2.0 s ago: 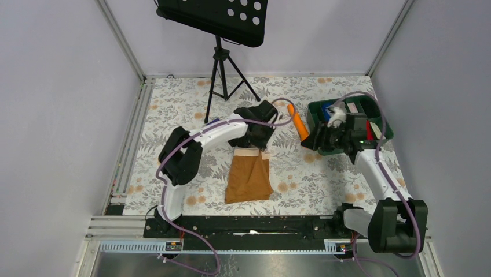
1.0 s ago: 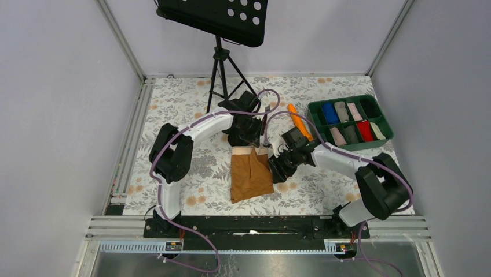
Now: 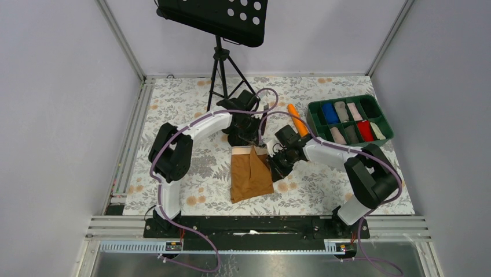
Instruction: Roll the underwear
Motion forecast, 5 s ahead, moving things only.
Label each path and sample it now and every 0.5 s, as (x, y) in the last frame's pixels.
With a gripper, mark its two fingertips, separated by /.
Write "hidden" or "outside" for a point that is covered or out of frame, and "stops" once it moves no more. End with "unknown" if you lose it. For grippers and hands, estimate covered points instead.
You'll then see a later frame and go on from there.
brown underwear with beige waistband: (251, 174) (249, 176) (241, 177) (240, 177) (244, 177) (245, 176) stops
robot's left gripper: (257, 144)/(257, 144) (237, 137)/(238, 137) (208, 134)/(208, 134) (220, 139)/(221, 139) (237, 144)/(237, 144) (249, 145)/(249, 145) (258, 150)/(258, 150) (261, 150)/(261, 150) stops
robot's right gripper: (273, 180)/(273, 180) (242, 174)/(242, 174) (205, 175)/(205, 175) (227, 185)/(227, 185) (244, 183)/(244, 183) (252, 186)/(252, 186) (263, 187)/(263, 187) (268, 191)/(268, 191) stops

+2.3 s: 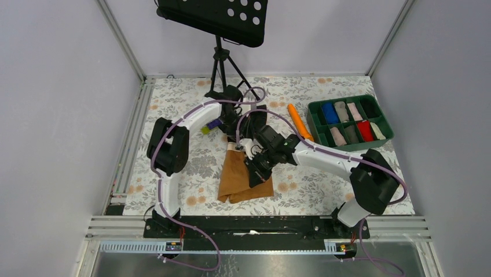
robot's left gripper: (246, 145)/(246, 145) (256, 148)/(256, 148) (260, 148)/(260, 149) (261, 152)/(262, 152) (266, 151)/(266, 151) (264, 150)/(264, 150) (261, 147)/(261, 147) (257, 145)/(258, 145) (257, 145)/(261, 147) (247, 133)/(258, 137) (242, 138)/(251, 139)
robot's right gripper: (250, 185)/(250, 185) (260, 188)/(260, 188) (267, 190)/(267, 190) (269, 192)/(269, 192) (269, 193)/(269, 193) (270, 192)/(270, 192) (270, 191)/(270, 191) (268, 188)/(268, 188) (270, 186)/(271, 186) (268, 174)/(275, 170) (262, 150)/(262, 150)

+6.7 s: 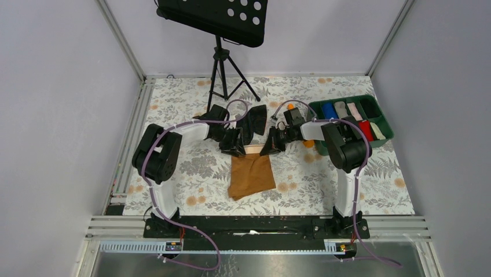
brown underwear with beige waistband: (252, 172) (251, 173) (251, 174) (251, 176) (251, 177) (251, 178) (251, 179) (251, 180) stops
robot's left gripper: (238, 155)/(245, 154) (253, 147)/(259, 148) (250, 150)/(256, 150) (250, 152)/(256, 152) (247, 145)/(253, 145) (238, 154)/(243, 154) (234, 153)/(241, 154) (239, 148)/(245, 149) (240, 154)/(246, 155) (267, 155)/(272, 160) (252, 159)/(255, 164)
robot's right gripper: (261, 154)/(261, 154) (262, 156)/(262, 156) (262, 156)/(262, 156) (261, 157)/(261, 157) (259, 156)/(259, 156) (259, 157)/(259, 157) (257, 167)/(257, 167) (257, 160)/(257, 160) (260, 165)/(260, 165) (279, 142)/(279, 142) (285, 139)/(285, 139)

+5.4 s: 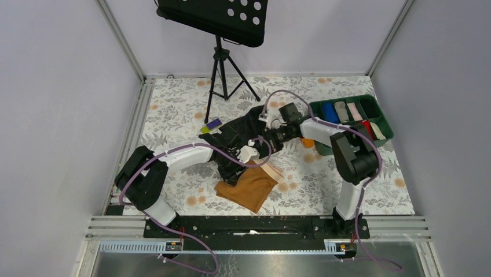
robot's left gripper: (232, 179)/(235, 185) (230, 176)/(232, 182) (234, 156)/(235, 166) (252, 166)/(254, 178) (264, 186)/(262, 199) (268, 191)/(266, 199) (270, 184)/(270, 185) (269, 176)/(269, 177) (272, 171)/(272, 171) stops
robot's right gripper: (259, 157)/(259, 157) (255, 172)/(255, 172) (259, 170)/(259, 170) (276, 148)/(277, 148) (286, 153)/(287, 153) (286, 154)/(287, 154) (288, 164)/(288, 164) (282, 173)/(286, 175) (282, 182)/(287, 184) (281, 182)/(284, 184) (282, 182)/(282, 182)

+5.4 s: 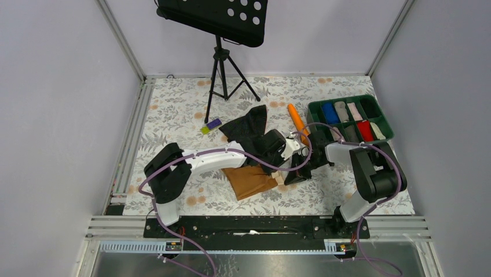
robot's left gripper: (276, 170)/(276, 170) (285, 174)/(285, 174) (286, 181)/(286, 181) (286, 183)/(286, 184) (286, 182)/(287, 186) (285, 182)/(286, 187) (283, 186)/(284, 187) (278, 184)/(278, 185) (280, 185)/(280, 185) (274, 189)/(275, 189) (267, 190)/(267, 190)
robot's right gripper: (285, 183)/(285, 183) (284, 184)/(284, 184) (287, 185)/(287, 185) (288, 185)/(288, 185) (288, 184)/(288, 184) (289, 183)/(289, 183) (293, 160)/(295, 162) (308, 150)/(311, 147) (307, 175)/(309, 168) (295, 159)/(296, 158) (284, 163)/(284, 163)

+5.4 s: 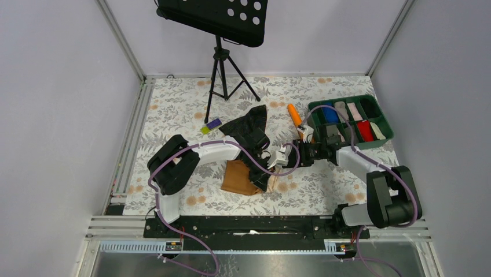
robot's left gripper: (266, 190)/(266, 190) (265, 190)/(265, 191) (266, 189)/(266, 189) (269, 188)/(269, 188) (272, 188)/(272, 188) (273, 191)/(273, 192) (273, 194)/(274, 195) (274, 196)/(274, 197) (273, 191)/(273, 192) stops
robot's right gripper: (282, 166)/(288, 165) (277, 165)/(283, 170) (275, 164)/(282, 173) (272, 162)/(279, 171) (272, 161)/(278, 170) (271, 155)/(277, 164) (276, 156)/(284, 164) (279, 164)/(279, 164) (275, 171)/(278, 175) (274, 171)/(274, 172) (273, 166)/(273, 166)

